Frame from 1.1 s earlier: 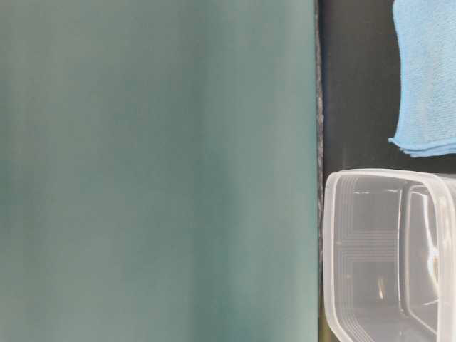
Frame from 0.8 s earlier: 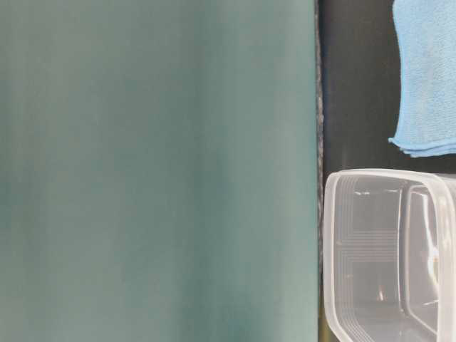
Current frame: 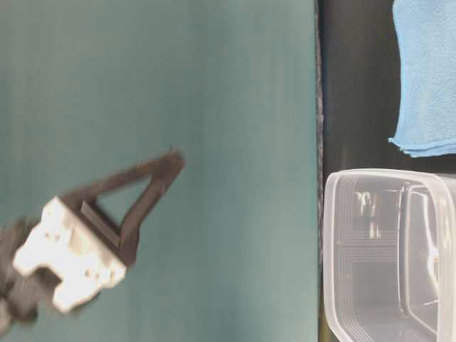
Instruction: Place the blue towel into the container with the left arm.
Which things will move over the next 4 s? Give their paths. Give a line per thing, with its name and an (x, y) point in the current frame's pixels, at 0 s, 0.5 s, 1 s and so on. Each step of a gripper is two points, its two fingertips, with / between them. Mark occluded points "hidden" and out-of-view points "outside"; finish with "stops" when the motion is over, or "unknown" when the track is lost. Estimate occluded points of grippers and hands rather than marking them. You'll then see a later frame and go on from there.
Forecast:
blue towel: (429, 77) (429, 77) (428, 77) (343, 106) (257, 136) (241, 176) (319, 231) (379, 262) (414, 261)
black robot gripper: (182, 159)/(176, 151) (307, 67)/(303, 57) (454, 52)/(454, 30) (349, 93)/(347, 78) (243, 135)/(241, 126) (216, 183)/(213, 177) (297, 241)/(295, 233) (305, 271)/(303, 261) (216, 265)/(216, 253)

